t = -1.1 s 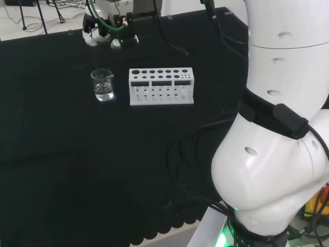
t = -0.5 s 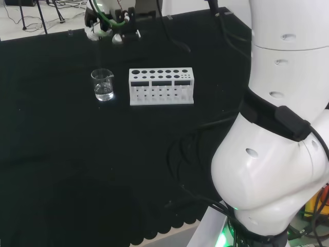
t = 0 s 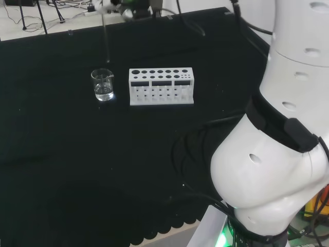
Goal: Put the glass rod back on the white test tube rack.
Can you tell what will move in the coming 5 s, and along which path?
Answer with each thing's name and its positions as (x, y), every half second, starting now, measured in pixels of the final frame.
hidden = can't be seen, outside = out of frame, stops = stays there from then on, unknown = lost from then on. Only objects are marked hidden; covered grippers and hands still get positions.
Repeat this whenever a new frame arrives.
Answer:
glass rod: (105, 32) (130, 27) (156, 21) (181, 15) (194, 29) (192, 34) (187, 36) (186, 38) (184, 42) (186, 50) (187, 56)
robot's hand: (108, 8) outside outside outside (201, 7) (196, 11) (191, 14) (191, 16) (187, 19) (190, 26) (192, 34)

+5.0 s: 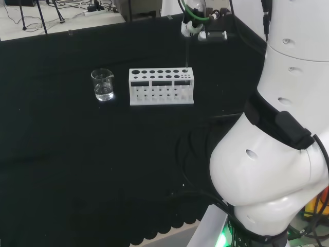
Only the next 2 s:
glass rod: (187, 56) (187, 62) (185, 65) (184, 65) (182, 64)
robot's hand: (192, 34) (191, 40) (189, 42) (189, 41) (189, 38)

